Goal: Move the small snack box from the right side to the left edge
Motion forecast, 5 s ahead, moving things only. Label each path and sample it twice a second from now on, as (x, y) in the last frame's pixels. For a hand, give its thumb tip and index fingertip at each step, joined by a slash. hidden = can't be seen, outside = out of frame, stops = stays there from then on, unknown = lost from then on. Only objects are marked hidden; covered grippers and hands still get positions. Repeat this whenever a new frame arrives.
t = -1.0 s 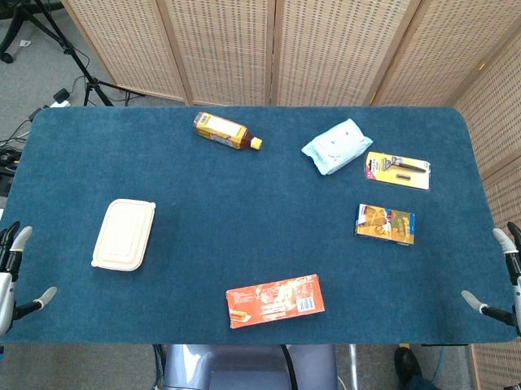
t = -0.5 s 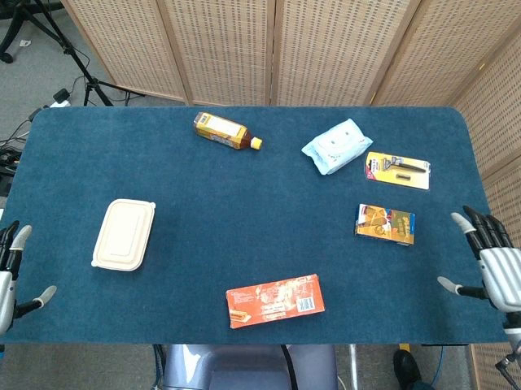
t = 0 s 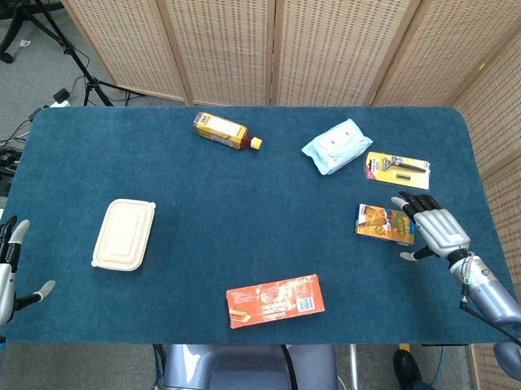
small yellow and blue snack box: (385, 224) (385, 224) (376, 225) (329, 225) (274, 230) (234, 253) (234, 253) (234, 253) (234, 253) (234, 253) (233, 246)
left robot hand: (54, 282)/(28, 221) (55, 282)/(30, 221) (56, 281)/(31, 220) (55, 282)/(28, 221) (52, 281)/(24, 220) (48, 279)/(20, 217) (70, 279)/(49, 218) (125, 279)/(121, 218) (188, 276)/(199, 219) (220, 275)/(230, 221) (224, 267)/(224, 229)
right robot hand: (401, 254)/(392, 199) (395, 249)/(388, 198) (384, 245)/(379, 207) (341, 245)/(328, 205) (287, 251)/(273, 209) (244, 272)/(228, 219) (267, 250)/(248, 193) (351, 248)/(347, 188) (443, 270)/(466, 207) (461, 275)/(491, 211) (463, 273)/(495, 210)

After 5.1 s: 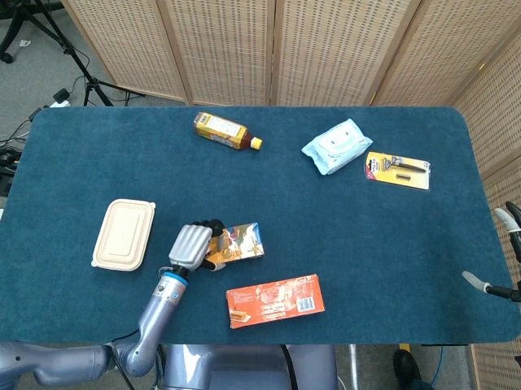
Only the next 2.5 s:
small yellow and blue snack box: (233, 245) (134, 197) (66, 207) (69, 222) (81, 227) (81, 229)
left robot hand: (224, 265)/(221, 231) (131, 224)/(117, 187) (70, 228)/(50, 208) (73, 240)/(58, 223) (83, 240)/(65, 214) (74, 235)/(37, 188)
right robot hand: (464, 273)/(496, 210) (457, 276)/(486, 213) (453, 280)/(479, 216) stops

